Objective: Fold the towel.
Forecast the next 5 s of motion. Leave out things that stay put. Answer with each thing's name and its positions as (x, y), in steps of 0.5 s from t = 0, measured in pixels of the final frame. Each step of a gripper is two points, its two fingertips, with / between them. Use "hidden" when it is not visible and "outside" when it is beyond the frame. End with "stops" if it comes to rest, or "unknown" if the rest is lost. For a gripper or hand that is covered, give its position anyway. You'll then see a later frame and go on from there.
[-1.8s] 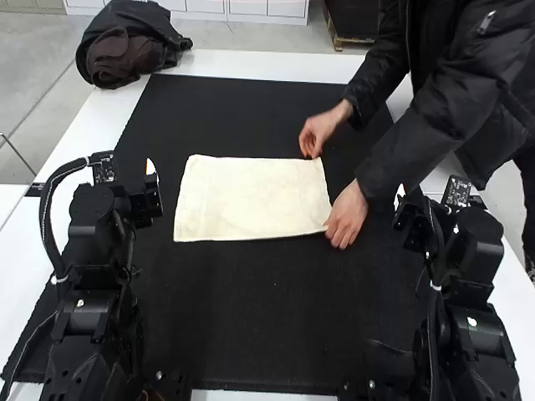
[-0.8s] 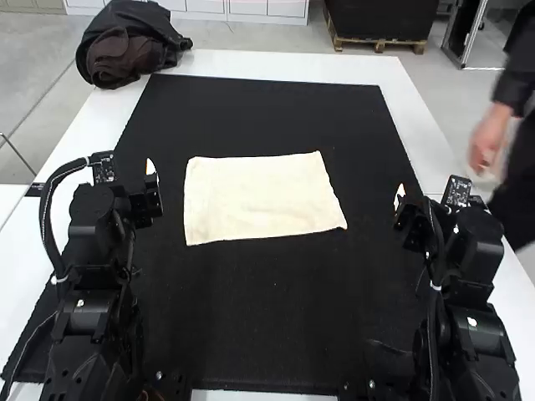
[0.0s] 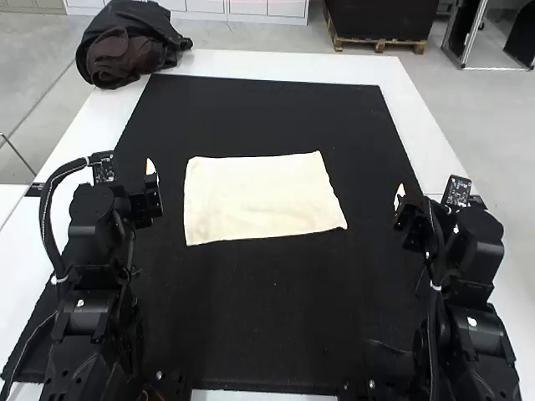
robot's left gripper: (103, 175)/(148, 164) (103, 175)/(148, 164) (103, 175)/(148, 164) (103, 175)/(148, 164) (103, 175)/(148, 164) (97, 143)/(143, 133) (96, 48)/(149, 52) (140, 130)/(177, 134) (151, 159)/(185, 161) (165, 161)/(196, 159) (169, 169)/(198, 167)
robot's right gripper: (403, 186)/(445, 193) (403, 187)/(445, 193) (391, 187)/(432, 190) (391, 187)/(432, 190) (391, 187)/(431, 191) (398, 168)/(444, 160) (417, 76)/(469, 66) (370, 144)/(403, 145) (361, 160)/(393, 160) (328, 166)/(355, 163) (317, 161)/(343, 157)

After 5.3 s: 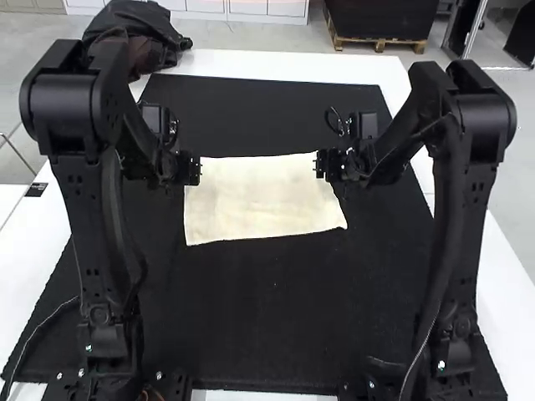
cream towel: (261, 197) (261, 197) (261, 197) (260, 197) (259, 196) (257, 195) (257, 196) (257, 198) (258, 200) (259, 204) (260, 210)
robot's left gripper: (170, 169)/(199, 167) (171, 168)/(199, 166) (171, 176)/(200, 175) (170, 181)/(198, 182) (188, 181)/(188, 181) (183, 177)/(183, 177) (181, 165)/(181, 165) (180, 169)/(180, 169) (179, 175)/(180, 175) (178, 182)/(178, 182) (178, 193)/(178, 193)
robot's right gripper: (315, 161)/(340, 156) (311, 163)/(336, 159) (309, 165)/(332, 159) (309, 169)/(332, 163) (319, 165)/(319, 165) (321, 167)/(321, 167) (324, 158)/(324, 158) (327, 157)/(327, 157) (330, 162)/(330, 162) (333, 169)/(333, 169) (335, 187)/(335, 187)

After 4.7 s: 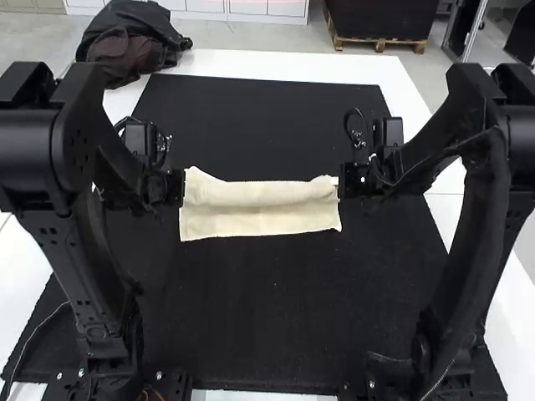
robot's left gripper: (178, 185)/(178, 185) (177, 200)/(177, 200) (169, 215)/(184, 216) (154, 203)/(187, 203) (152, 195)/(186, 194) (152, 187)/(186, 186) (152, 187)/(185, 185) (152, 187)/(185, 186) (141, 186)/(176, 182) (140, 186)/(174, 182) (139, 178)/(174, 174)
robot's right gripper: (334, 176)/(334, 176) (335, 194)/(335, 194) (334, 198)/(346, 196) (335, 197)/(360, 193) (329, 194)/(353, 194) (325, 206)/(348, 207) (322, 209)/(346, 209) (332, 214)/(333, 214) (332, 217)/(332, 217) (337, 186)/(337, 186) (312, 178)/(312, 178)

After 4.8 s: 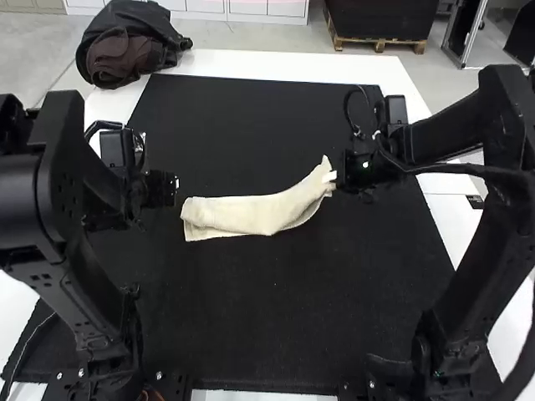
cream towel: (259, 210) (249, 210) (238, 210) (229, 211) (223, 212) stops
robot's left gripper: (140, 183)/(174, 178) (139, 178)/(173, 174) (137, 174)/(172, 170) (117, 173)/(153, 166) (111, 174)/(148, 167) (111, 174)/(148, 167) (111, 174)/(148, 167) (111, 173)/(148, 166) (112, 171)/(148, 165) (113, 169)/(149, 164) (111, 144)/(148, 139)
robot's right gripper: (327, 176)/(327, 176) (288, 176)/(288, 176) (252, 175)/(252, 175) (226, 181)/(226, 181) (213, 182)/(213, 182) (187, 185)/(206, 186) (215, 141)/(215, 141) (218, 190)/(218, 190) (211, 200)/(211, 200) (207, 215)/(207, 215) (217, 145)/(218, 145)

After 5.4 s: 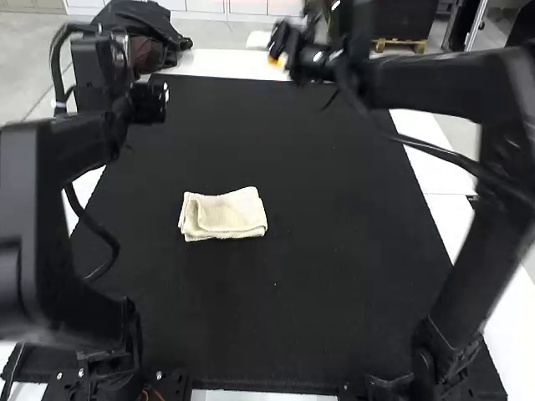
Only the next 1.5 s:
robot's left gripper: (125, 84)/(164, 83) (104, 6)/(155, 9) (44, 8)/(116, 12) (76, 63)/(138, 69)
robot's right gripper: (253, 33)/(272, 46) outside outside (465, 61)/(525, 69)

